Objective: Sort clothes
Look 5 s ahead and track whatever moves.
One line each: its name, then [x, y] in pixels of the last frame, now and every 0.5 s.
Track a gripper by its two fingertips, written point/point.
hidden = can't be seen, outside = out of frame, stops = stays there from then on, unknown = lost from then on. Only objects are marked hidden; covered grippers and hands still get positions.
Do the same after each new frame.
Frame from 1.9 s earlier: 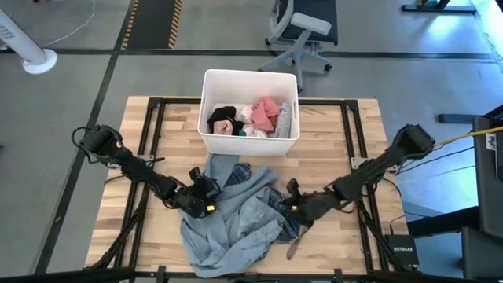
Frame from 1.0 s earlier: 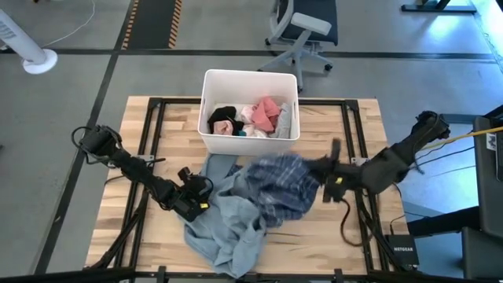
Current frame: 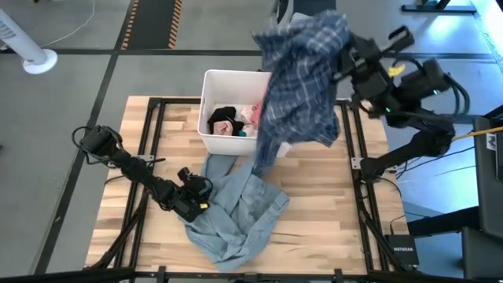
dark blue plaid shirt: [299, 86] [266, 86] [257, 107] [256, 116] [257, 113] [257, 109] [257, 108] stops
robot's right gripper: [334, 28]/[336, 26] outside [258, 47]/[258, 45] [268, 81]/[267, 72] [286, 104]/[282, 90] [275, 158]/[265, 148] [267, 152]/[259, 147] [265, 131]/[257, 125] [263, 108]/[258, 96] [281, 127]/[278, 115] [304, 166]/[299, 154]

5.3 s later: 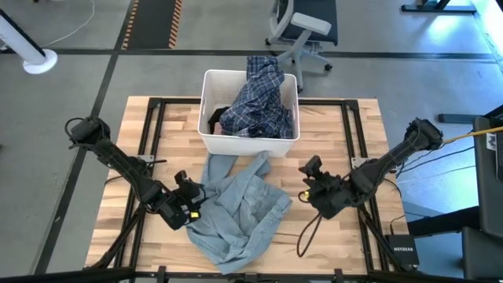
robot's left gripper: [204, 187]/[208, 198] [203, 199]/[206, 209] [214, 202]/[216, 213] [228, 189]/[231, 200] [235, 189]/[236, 200] [236, 189]/[238, 200] [237, 189]/[238, 200] [237, 188]/[238, 199] [239, 188]/[240, 199] [238, 186]/[240, 198] [235, 188]/[237, 199]
robot's right gripper: [304, 178]/[299, 168] [297, 202]/[291, 191] [280, 209]/[276, 198] [267, 203]/[261, 195] [261, 200]/[255, 192] [256, 192]/[248, 183] [266, 186]/[257, 178] [249, 193]/[240, 187] [247, 191]/[237, 186] [242, 193]/[233, 188] [241, 191]/[238, 189]

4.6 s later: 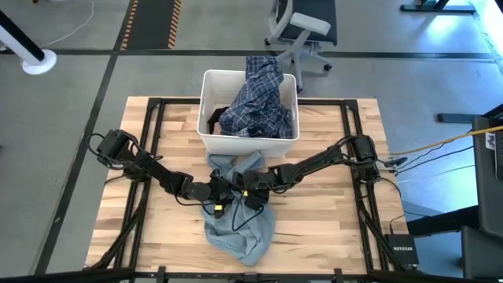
light blue denim shirt: [239, 209] [240, 209] [244, 186] [249, 164] [248, 146] [247, 128] [245, 110] stops
robot's left gripper: [238, 186]/[240, 197] [233, 190]/[235, 201] [214, 181]/[216, 194] [207, 173]/[210, 186] [206, 171]/[210, 183] [208, 175]/[213, 187] [209, 176]/[214, 187] [209, 176]/[214, 187] [207, 176]/[212, 186] [206, 177]/[210, 188] [193, 169]/[199, 179]
robot's right gripper: [241, 193]/[234, 189] [243, 190]/[240, 188] [245, 177]/[243, 175] [249, 140]/[249, 136] [274, 45]/[277, 40] [257, 74]/[257, 69] [264, 90]/[262, 74] [284, 122]/[278, 104] [263, 180]/[254, 166] [250, 184]/[243, 174] [245, 177]/[240, 167]

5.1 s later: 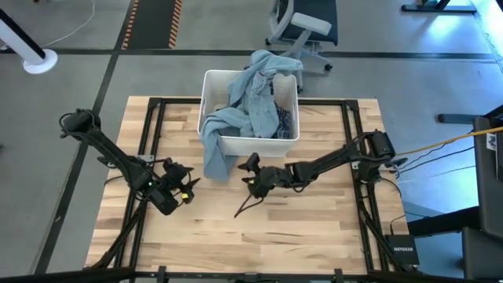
robot's left gripper: [194, 170]/[200, 179] [205, 167]/[210, 177] [209, 168]/[214, 178] [209, 168]/[214, 178] [208, 172]/[213, 183] [208, 172]/[213, 183] [208, 172]/[213, 183] [199, 169]/[203, 181] [188, 165]/[194, 174] [192, 163]/[198, 171] [205, 169]/[209, 179]
robot's right gripper: [244, 178]/[239, 166] [233, 177]/[231, 164] [222, 179]/[220, 164] [217, 172]/[217, 170] [223, 151]/[223, 151] [253, 97]/[253, 96] [257, 113]/[257, 113] [250, 161]/[250, 160] [240, 178]/[236, 170] [223, 183]/[221, 171] [212, 181]/[210, 169]

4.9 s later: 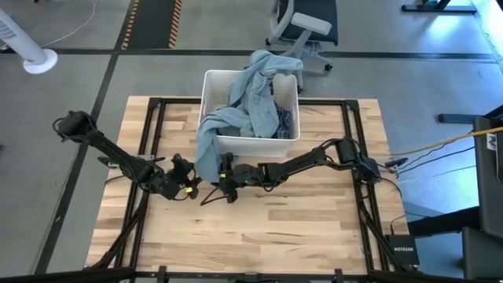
dark blue plaid shirt: [259, 112] [259, 113] [258, 118] [257, 121] [258, 122] [258, 123] [258, 123] [258, 123] hidden hidden hidden
light blue denim shirt: [244, 108] [244, 110] [243, 118] [243, 121] [245, 114] [247, 111] [249, 112] [251, 112] [251, 111] [251, 108] [255, 97]
white plastic basket: [249, 113] [249, 116] [248, 122] [248, 126] [248, 127] [248, 127] [248, 127] [248, 127] [248, 127] [249, 123] [251, 114]
robot's left gripper: [202, 166]/[207, 176] [208, 171]/[212, 182] [207, 168]/[211, 178] [206, 161]/[212, 171] [206, 161]/[212, 171] [206, 162]/[212, 171] [206, 165]/[211, 175] [206, 167]/[211, 177] [211, 190]/[210, 203] [218, 164]/[222, 175] [213, 145]/[220, 155]
robot's right gripper: [212, 182]/[210, 170] [212, 183]/[211, 178] [215, 190]/[214, 189] [223, 177]/[222, 175] [228, 121]/[227, 119] [234, 84]/[234, 81] [250, 109]/[247, 101] [278, 111]/[274, 99] [285, 135]/[279, 123] [285, 142]/[279, 131] [285, 142]/[279, 131]

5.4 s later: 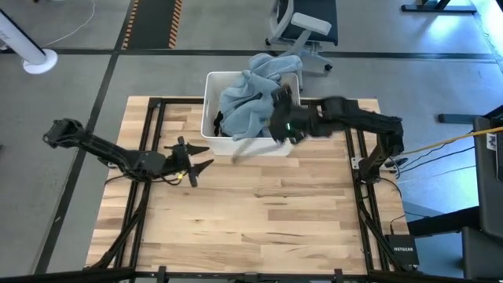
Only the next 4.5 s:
robot's left gripper: [210, 149]/[214, 160] [208, 153]/[212, 163] [207, 153]/[211, 164] [210, 159]/[212, 171] [208, 158]/[209, 169] [208, 163]/[208, 167] [205, 168]/[205, 168] [205, 172]/[205, 172] [205, 172]/[205, 172] [201, 169]/[201, 169]
robot's right gripper: [279, 117]/[274, 106] [259, 97]/[256, 87] [265, 106]/[261, 96] [283, 122]/[279, 110] [309, 151]/[306, 139] [312, 164]/[312, 152] [314, 162]/[314, 162] [314, 166]/[314, 166] [312, 164]/[312, 164] [310, 158]/[310, 158]

